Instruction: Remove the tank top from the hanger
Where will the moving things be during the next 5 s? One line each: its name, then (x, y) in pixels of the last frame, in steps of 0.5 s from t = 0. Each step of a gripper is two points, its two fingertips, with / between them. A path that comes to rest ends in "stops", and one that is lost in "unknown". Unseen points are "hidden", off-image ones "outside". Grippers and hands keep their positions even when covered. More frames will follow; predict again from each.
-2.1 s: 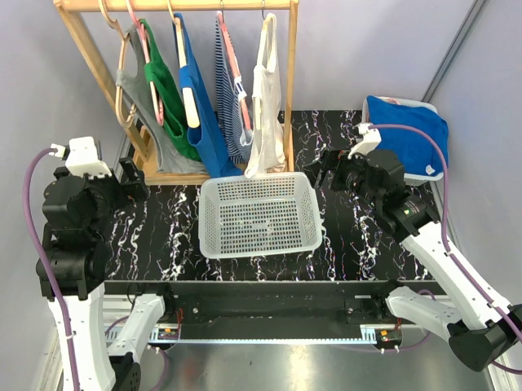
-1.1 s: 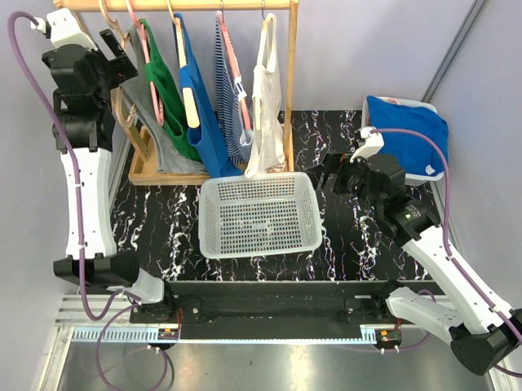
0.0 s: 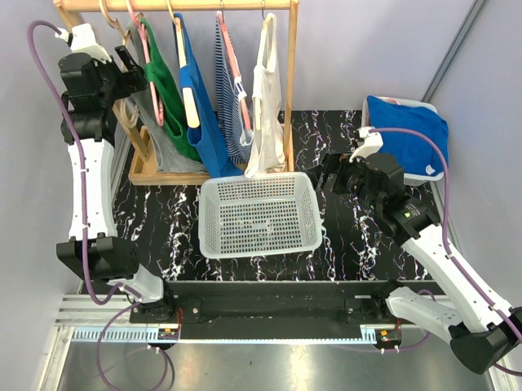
gray tank top: (157, 121) (161, 121) (160, 121) (159, 121) (158, 122) (157, 122) (158, 122) (160, 122) (159, 122) (154, 122) (150, 137)
beige plastic hanger: (126, 67) (130, 65) (129, 65) (128, 66) (126, 66) (125, 67) (126, 66) (126, 65) (127, 64) (115, 64) (111, 100)
robot's left gripper: (113, 78)/(140, 70) (121, 79)/(133, 76) (97, 62)/(110, 59) (66, 53)/(101, 47) (95, 61)/(129, 57) (100, 67)/(132, 65) (107, 76)/(138, 78) (116, 81)/(131, 82) (116, 81)/(130, 82) (78, 65)/(93, 65) (54, 59)/(72, 58)

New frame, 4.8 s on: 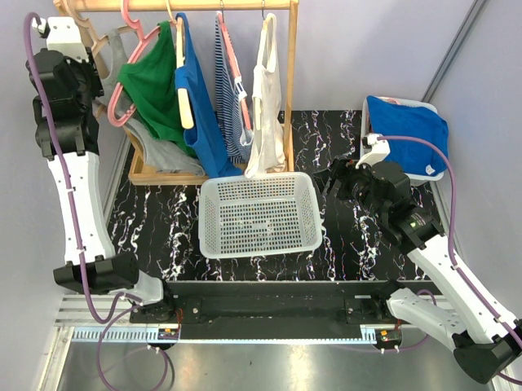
gray tank top: (149, 122) (152, 152) (165, 183) (166, 184) (166, 184) (166, 184) (166, 184) (166, 184) (165, 180) (139, 163) (87, 151)
beige plastic hanger: (104, 65) (119, 136) (152, 196) (153, 197) (153, 197) (153, 197) (153, 197) (152, 197) (143, 186) (90, 128) (62, 65)
robot's left gripper: (71, 72)/(87, 71) (17, 24)/(18, 24) (54, 98)/(55, 98) (118, 184)/(148, 175) (117, 216)/(143, 203) (127, 221)/(150, 212) (137, 212)/(152, 206) (142, 206)/(145, 205) (138, 204)/(142, 203) (79, 151)/(85, 150) outside/(3, 89)

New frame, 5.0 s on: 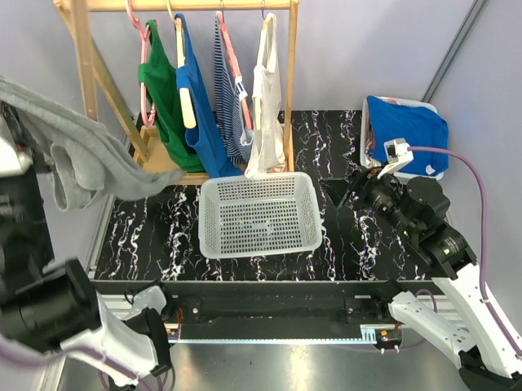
gray tank top: (86, 151) (134, 179) (190, 151) (247, 123) (239, 142) (228, 163) (221, 180) (238, 173) (255, 165) (266, 167) (269, 166)
beige plastic hanger: (61, 65) (134, 49) (216, 37) (299, 25) (268, 42) (234, 61) (209, 78) (247, 84) (286, 91) (287, 96) (295, 92)
robot's left gripper: outside/(3, 89) (82, 60)/(94, 64) (153, 28)/(163, 33) (230, 13)/(239, 18) (287, 4)/(294, 10) outside/(243, 3) (167, 91)/(174, 93) (245, 55)/(247, 61) (245, 64)/(248, 71) (267, 76)/(268, 82) (271, 78)/(272, 83)
robot's right gripper: (320, 181)/(341, 177) (323, 182)/(344, 177) (326, 181)/(347, 177) (316, 182)/(338, 175) (314, 167)/(334, 153) (299, 176)/(318, 161) (313, 173)/(332, 156) (316, 171)/(337, 154) (318, 168)/(340, 152) (323, 157)/(345, 143) (297, 128)/(319, 119)

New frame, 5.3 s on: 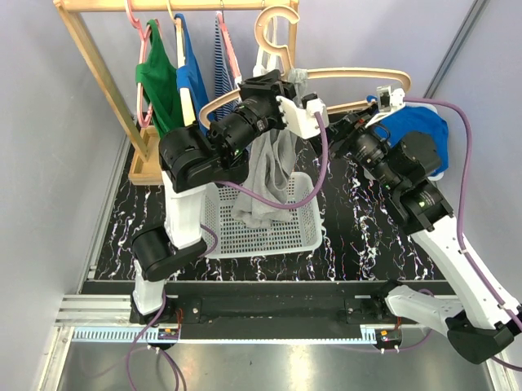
gray tank top: (271, 165) (272, 164) (272, 165) (272, 169) (273, 171) (279, 170) (290, 165) (314, 160) (337, 158) (315, 162) (277, 189)
beige plastic hanger: (300, 90) (310, 88) (307, 96) (304, 101) (300, 103) (295, 101) (288, 98) (281, 96) (241, 83) (125, 72) (26, 106)
robot's left gripper: (279, 75)/(281, 81) (288, 70)/(289, 76) (282, 77)/(284, 83) (282, 83)/(284, 89) (286, 86)/(287, 92) (288, 90)/(289, 96) (276, 82)/(277, 88) (264, 77)/(266, 83) (238, 74)/(241, 80) (15, 66)/(26, 67) (2, 42)/(14, 44)
robot's right gripper: (300, 123)/(322, 115) (312, 134)/(330, 121) (308, 146)/(328, 135) (310, 166)/(320, 149) (300, 132)/(314, 121) (300, 114)/(307, 109) (319, 113)/(319, 112) (380, 70)/(381, 70) (382, 49)/(383, 49) (321, 77)/(321, 77) (234, 138)/(234, 138)

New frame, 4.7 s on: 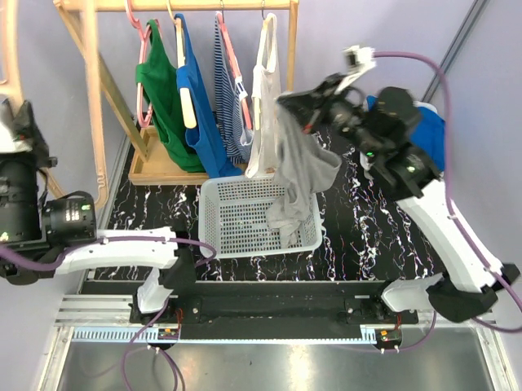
gray tank top: (300, 169) (259, 205) (263, 221) (264, 225) stops
beige plastic hanger: (53, 86) (5, 122) (39, 96) (76, 62) (118, 74) (136, 80) (138, 81) (142, 86) (145, 83) (149, 46) (220, 17)
robot's left gripper: (15, 98)/(25, 98) outside (32, 103)/(37, 103) (44, 57)/(52, 60) (102, 93)/(109, 99) (80, 79)/(87, 84) (93, 86)/(100, 90) (96, 90)/(103, 95) (100, 93)/(107, 97) (47, 29)/(71, 39) (42, 41)/(76, 53)
robot's right gripper: (279, 99)/(279, 99) (229, 148)/(229, 148) (259, 192)/(260, 191) (258, 163)/(288, 148) (262, 107)/(291, 83) (206, 112)/(228, 85) (197, 100)/(211, 67) (178, 96)/(190, 70) (186, 80)/(186, 79) (200, 58)/(200, 58) (252, 29)/(253, 28)

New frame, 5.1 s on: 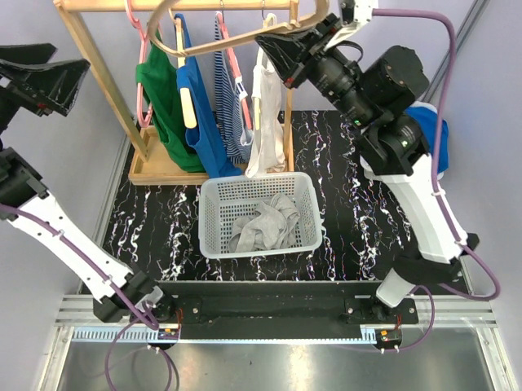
beige plastic hanger: (232, 12) (289, 35) (282, 65) (288, 93) (296, 109) (287, 122) (284, 124) (239, 88) (138, 55) (76, 48) (66, 68)
robot's left gripper: (51, 44)/(84, 57) (136, 66)/(157, 70) (151, 130)/(177, 132) (184, 139)/(202, 158) (204, 154)/(207, 166) (208, 166)/(208, 171) (206, 174)/(206, 175) (182, 155)/(182, 156) (111, 114)/(112, 115) (70, 121)/(71, 121) (60, 148)/(61, 148)
robot's right gripper: (259, 33)/(260, 33) (319, 64)/(320, 63) (320, 89)/(320, 88) (330, 119)/(331, 119) (336, 136)/(336, 136) (319, 145)/(319, 145) (319, 144)/(319, 144) (296, 153)/(317, 141) (309, 158)/(332, 143) (310, 162)/(335, 147) (312, 161)/(337, 147)

